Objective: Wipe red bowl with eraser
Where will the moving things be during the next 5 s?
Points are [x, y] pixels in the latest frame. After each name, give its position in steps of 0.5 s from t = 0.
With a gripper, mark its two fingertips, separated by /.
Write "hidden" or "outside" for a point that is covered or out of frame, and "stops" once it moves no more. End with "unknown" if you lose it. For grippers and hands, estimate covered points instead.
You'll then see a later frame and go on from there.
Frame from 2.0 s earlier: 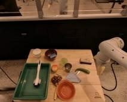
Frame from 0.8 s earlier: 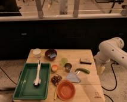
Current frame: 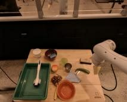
robot's right gripper: [95, 74]/[90, 60] [93, 73]/[88, 60] [92, 72]/[87, 59] [91, 71]/[86, 59] [91, 70]/[85, 59] [90, 69]/[84, 58] [90, 68]/[84, 58] [89, 68]/[83, 58] [89, 69]/[83, 59] [89, 69]/[84, 60] [88, 67]/[84, 61]

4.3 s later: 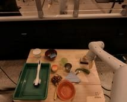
beige and black eraser: [86, 61] [87, 62] [88, 63] [89, 64] [90, 64] [90, 65] [91, 65] [90, 66] [90, 68] [89, 70] [88, 71]
robot's right gripper: [90, 69]/[84, 59] [89, 68]/[84, 60] [87, 66]/[85, 63] [88, 64]/[87, 63] [89, 64]/[88, 63] [89, 64]/[88, 63] [89, 65]/[88, 64] [88, 66]/[88, 65] [88, 68]/[87, 67] [87, 69]/[86, 68] [86, 71]/[85, 70]

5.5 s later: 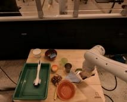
beige and black eraser: [87, 74] [85, 78] [83, 80] [79, 83] [77, 84] [74, 85] [72, 85] [71, 85] [70, 86] [69, 86] [65, 86]
robot's right gripper: [85, 74]/[84, 73] [83, 78]/[82, 76] [80, 80]/[79, 79] [77, 82]/[76, 81] [74, 83]/[73, 82] [72, 84]/[71, 83] [70, 85]/[69, 84] [69, 85]/[68, 85] [69, 86]/[67, 85] [68, 87]/[67, 86] [63, 87]/[62, 86]

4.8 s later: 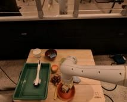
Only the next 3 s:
beige and black eraser: [67, 86] [61, 87] [61, 94] [66, 96] [70, 91] [65, 88] [58, 91]
robot's right gripper: [66, 87]/[65, 86] [60, 88]/[58, 87] [60, 94]/[58, 93] [66, 96]/[65, 96] [69, 89]/[68, 89] [62, 88]/[61, 88] [56, 93]/[54, 92]

